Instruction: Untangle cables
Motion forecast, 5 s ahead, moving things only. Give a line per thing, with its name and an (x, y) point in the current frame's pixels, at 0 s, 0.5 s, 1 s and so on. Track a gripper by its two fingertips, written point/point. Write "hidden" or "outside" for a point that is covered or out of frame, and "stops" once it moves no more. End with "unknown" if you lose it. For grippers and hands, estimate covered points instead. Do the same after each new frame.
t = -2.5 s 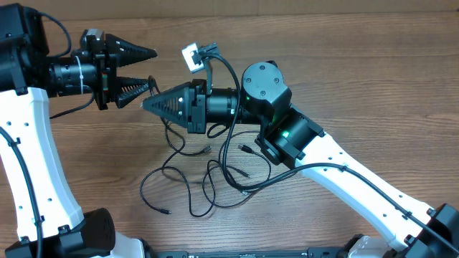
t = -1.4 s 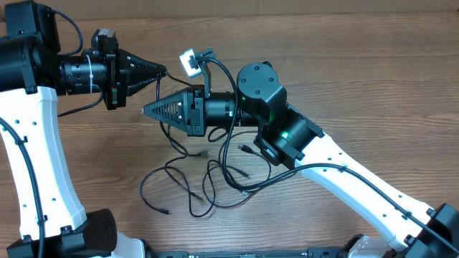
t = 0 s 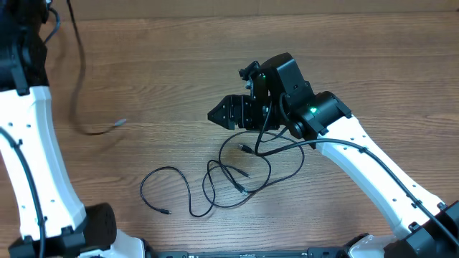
long black cable: (80, 72) (115, 21) (125, 26) (130, 32) (111, 44) (74, 59) (69, 61) (69, 61) (69, 61) (68, 59) (67, 57)
robot's left gripper: outside outside outside outside (20, 2)/outside (55, 62)/(76, 38) (67, 82)/(91, 60) (62, 85)/(83, 62) (75, 89)/(89, 74) (77, 65)/(77, 65) (75, 74)/(92, 58)
robot's right gripper: (211, 117)/(233, 118) (217, 117)/(240, 119) (221, 117)/(243, 118) (223, 119)/(244, 121) (226, 124)/(247, 125) (226, 124)/(247, 126) (222, 132)/(244, 133) (220, 135)/(242, 136) (220, 136)/(242, 137) (225, 144)/(247, 145) (225, 145)/(248, 146)

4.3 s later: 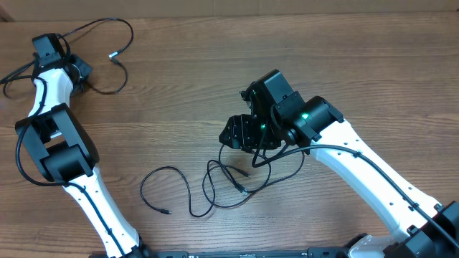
long black cable: (69, 59) (67, 58) (67, 57) (67, 57) (67, 57) (67, 57) (67, 55) (68, 52) stops
robot's left gripper: (79, 74)/(80, 73) (73, 61)/(81, 54) (87, 81)/(99, 69) (94, 88)/(94, 87) (110, 96)/(110, 96) (107, 98)/(108, 98) (114, 72)/(114, 72) (77, 91)/(77, 91) (49, 92)/(51, 89) (44, 85)/(44, 85) (47, 74)/(47, 74)
robot's right gripper: (223, 140)/(245, 141) (226, 145)/(248, 146) (225, 144)/(248, 145) (225, 144)/(248, 145) (225, 144)/(248, 145) (225, 144)/(248, 145) (226, 145)/(249, 146) (226, 145)/(249, 146) (227, 146)/(249, 148) (225, 146)/(251, 148) (224, 150)/(257, 154)

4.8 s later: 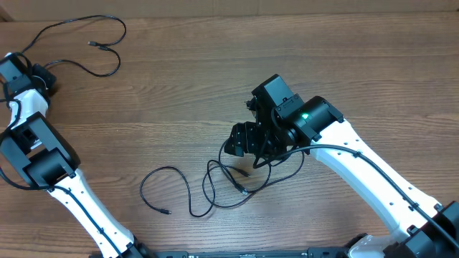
short black cable: (189, 188) (189, 188) (189, 188) (189, 188) (189, 188) (189, 188) (189, 188) (189, 188) (192, 180) (201, 161) (221, 115)
robot's left gripper: (40, 78)/(40, 78) (47, 38)/(56, 26) (147, 49)/(146, 29) (132, 104)/(164, 89) (165, 135)/(204, 133) (197, 152)/(228, 152) (196, 160)/(223, 157) (204, 162)/(220, 160) (208, 162)/(215, 161) (214, 125)/(214, 125) (210, 67)/(210, 67)
robot's right gripper: (228, 151)/(254, 153) (229, 143)/(263, 149) (279, 132)/(312, 148) (313, 111)/(344, 130) (318, 111)/(349, 131) stops

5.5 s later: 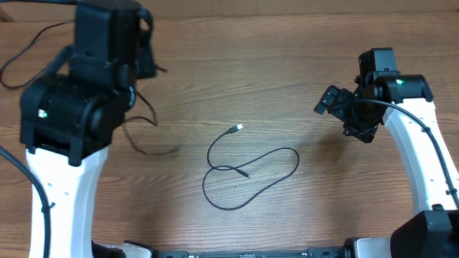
short black cable: (142, 109) (70, 109) (59, 106) (73, 100) (54, 119) (50, 119) (54, 132) (63, 163) stops
robot's left gripper: (121, 42)/(121, 41) outside (10, 14)/(10, 14) (62, 68)/(62, 68) (22, 105)/(22, 105) (12, 117)/(13, 115) (20, 156)/(22, 153) (19, 157)/(37, 125) (26, 150)/(41, 116) (38, 164)/(45, 127) (64, 177)/(66, 153)

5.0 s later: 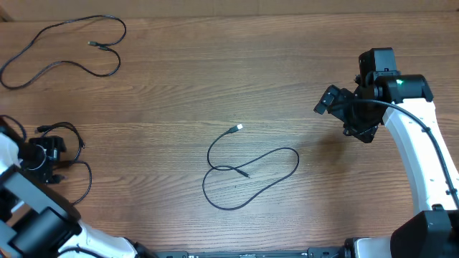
short black cable: (63, 163) (63, 163) (64, 151) (65, 139) (66, 128) (67, 121) (67, 121) (67, 121) (67, 121) (66, 119) (65, 116)
robot's left gripper: (64, 177)/(66, 153) (69, 174)/(72, 161) (64, 170)/(65, 165) (54, 149)/(54, 149) (66, 121)/(66, 121) (49, 120)/(57, 120) (34, 116)/(68, 106) (34, 114)/(57, 101) (60, 143)/(60, 143) (53, 136)/(53, 136) (50, 137)/(50, 137)

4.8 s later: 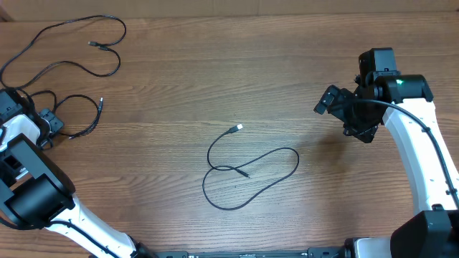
robot's left gripper: (51, 132)/(52, 132) (44, 137)/(46, 135) (72, 152)/(72, 152) (76, 137)/(76, 137) (77, 150)/(83, 142) (80, 117)/(98, 91) (163, 105)/(183, 92) (172, 96)/(203, 99) (212, 112)/(237, 135) (240, 149)/(253, 169) (247, 158)/(253, 169)

